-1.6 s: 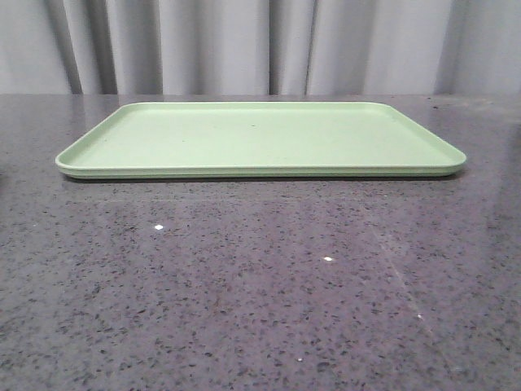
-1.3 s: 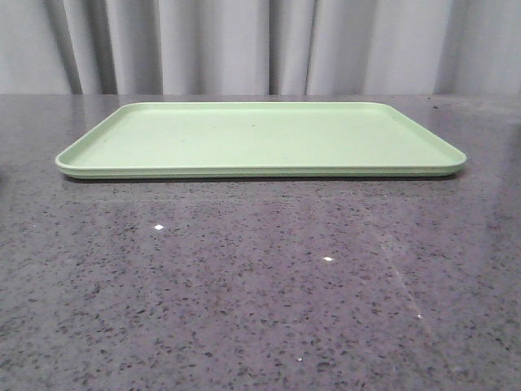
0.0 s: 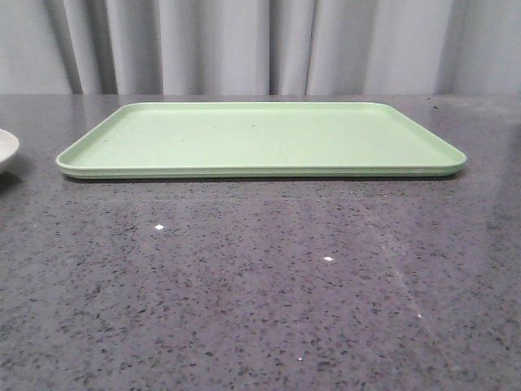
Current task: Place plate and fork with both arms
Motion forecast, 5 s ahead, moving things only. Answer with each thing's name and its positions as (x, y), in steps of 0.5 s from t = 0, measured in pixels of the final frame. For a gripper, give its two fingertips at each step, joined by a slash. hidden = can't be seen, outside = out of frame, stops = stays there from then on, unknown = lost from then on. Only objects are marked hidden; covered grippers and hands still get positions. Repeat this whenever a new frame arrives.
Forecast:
pale pink plate: (7, 150) (13, 89) (16, 26) (50, 36) (189, 41) (239, 114) (244, 122) (246, 126) stops
yellow fork: hidden hidden hidden (68, 24) (222, 37) (265, 115) (270, 121) (272, 124) stops
light blue spoon: hidden hidden hidden (20, 31) (182, 37) (230, 112) (234, 119) (236, 123) stops
robot's left gripper: outside outside outside outside (101, 46)/(103, 45) (163, 108)/(165, 107) (171, 117)/(173, 116) (169, 127)/(171, 126) (157, 133)/(183, 119) (121, 60)/(158, 47) outside

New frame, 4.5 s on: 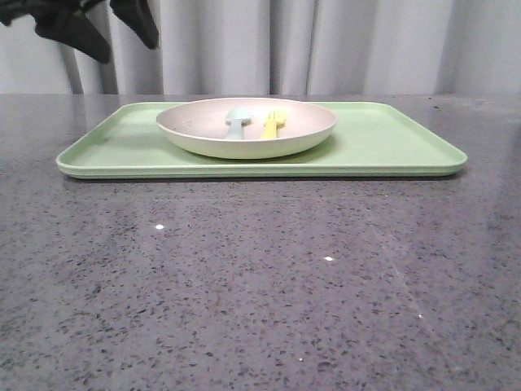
robot's left gripper: (121, 60)/(158, 47) outside outside outside stops
robot's right gripper: outside outside outside outside outside (323, 8)/(372, 24) (250, 67)/(289, 67) (249, 108)/(286, 108) (258, 103)/(294, 103) (258, 100)/(294, 101) (251, 136)/(287, 137)

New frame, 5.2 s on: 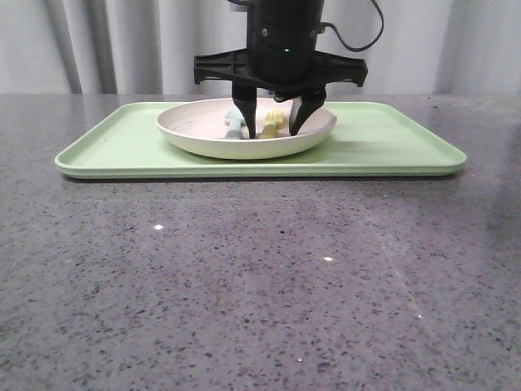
yellow fork: (272, 126) (271, 126) (271, 126) (280, 90) (302, 70) (335, 79) (370, 120) (370, 133) (372, 138) (376, 138) (377, 138)
robot's right gripper: (251, 136)/(286, 137) (259, 137)/(274, 137) (259, 136)/(274, 137) (268, 91)/(284, 92) (286, 61)/(301, 60) (331, 73)/(346, 71) (357, 130)/(372, 129) (356, 135)/(370, 133) (353, 135)/(373, 133) (372, 63)/(394, 62) (474, 4)/(502, 1)

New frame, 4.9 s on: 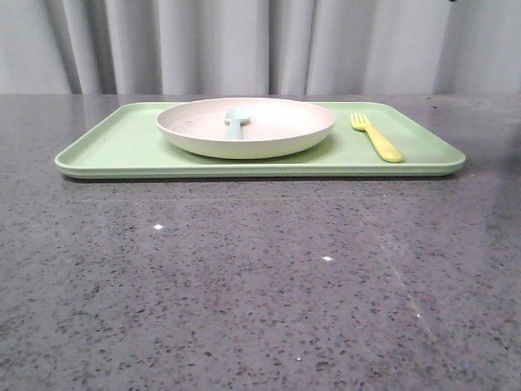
robot's right gripper: (444, 1)/outside outside outside outside outside stops

